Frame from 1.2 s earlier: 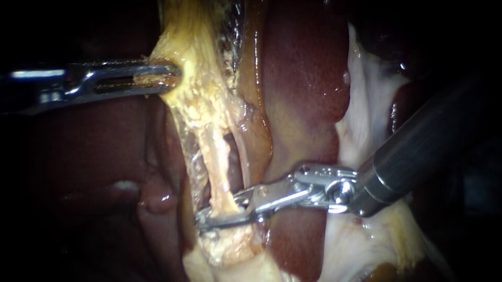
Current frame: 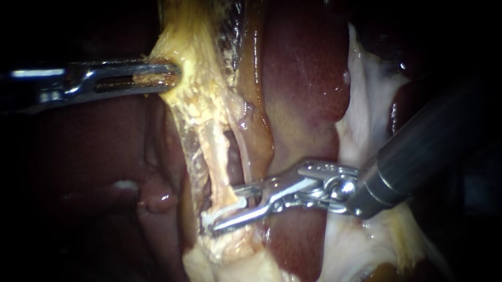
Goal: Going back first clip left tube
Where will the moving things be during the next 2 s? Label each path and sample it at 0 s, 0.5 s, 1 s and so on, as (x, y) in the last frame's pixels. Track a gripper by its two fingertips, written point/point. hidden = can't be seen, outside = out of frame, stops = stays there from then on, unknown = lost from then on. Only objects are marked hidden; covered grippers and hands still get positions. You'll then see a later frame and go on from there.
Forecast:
yellow gallbladder with tubes: (204, 90) (203, 90) (203, 90) (210, 90) (224, 89)
left gripper: (181, 70)/(177, 82) (179, 70)/(176, 82) (179, 69)/(175, 82) (193, 67)/(189, 80) (214, 65)/(210, 78)
right gripper: (212, 230)/(209, 200) (250, 210)/(248, 169) (284, 192)/(284, 142) (298, 187)/(297, 135) (300, 190)/(298, 136)

